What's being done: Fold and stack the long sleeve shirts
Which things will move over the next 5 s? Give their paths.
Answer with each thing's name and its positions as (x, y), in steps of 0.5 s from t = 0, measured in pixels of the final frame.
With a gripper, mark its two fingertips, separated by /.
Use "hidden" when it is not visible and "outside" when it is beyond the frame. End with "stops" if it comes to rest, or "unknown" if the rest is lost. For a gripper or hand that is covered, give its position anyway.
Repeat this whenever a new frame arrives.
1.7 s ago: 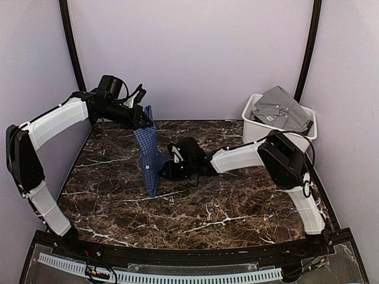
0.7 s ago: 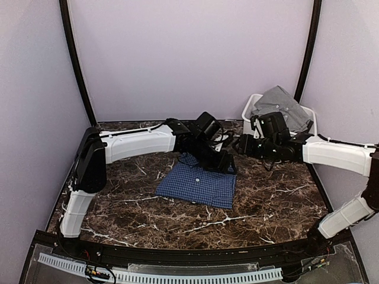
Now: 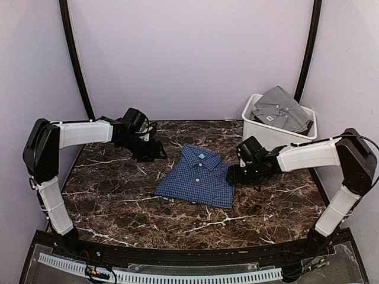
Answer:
blue checked shirt: (198, 179) (198, 179) (195, 177) (183, 173) (197, 183) stops
robot's left gripper: (155, 161)/(167, 158) (162, 179)/(174, 175) (176, 182)/(178, 182) (162, 175)/(167, 174) (151, 177)/(160, 175) (163, 169)/(167, 168) (164, 170)/(168, 169) (157, 170)/(164, 168) (156, 181)/(164, 178) (159, 186)/(165, 184) (165, 184)/(167, 183)
robot's right gripper: (226, 179)/(242, 180) (222, 182)/(235, 182) (221, 177)/(221, 177) (209, 166)/(209, 166) (222, 175)/(233, 174) (215, 163)/(221, 163) (219, 168)/(228, 168) (220, 162)/(228, 162) (229, 183)/(233, 183) (230, 178)/(235, 178) (230, 159)/(236, 159)

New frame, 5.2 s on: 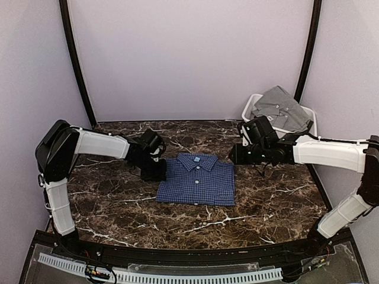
blue checked shirt: (197, 180) (157, 162) (140, 149) (125, 140) (117, 139) stops
robot's left gripper: (164, 179)/(164, 179) (132, 151)/(132, 151) (115, 137)/(115, 137) (102, 135)/(102, 135) (94, 135)/(94, 135) (93, 136)/(94, 135) (91, 137)/(94, 136) (90, 131)/(101, 127) (114, 144)/(127, 141) (126, 145)/(140, 140) (141, 139)/(160, 135)
robot's right gripper: (229, 156)/(236, 156) (227, 148)/(234, 148) (224, 147)/(231, 147) (222, 147)/(228, 147) (221, 149)/(227, 149) (220, 149)/(226, 149) (220, 150)/(226, 150) (220, 152)/(226, 152) (221, 152)/(228, 152) (220, 149)/(232, 149) (218, 141)/(241, 143)

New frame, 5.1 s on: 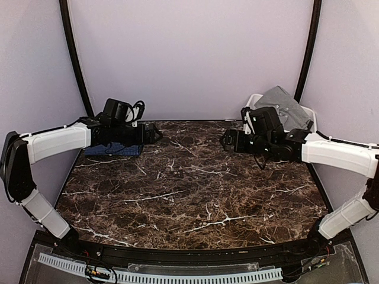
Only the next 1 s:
robot's right gripper: (220, 140)/(242, 142) (228, 129)/(249, 134) (233, 123)/(254, 129)

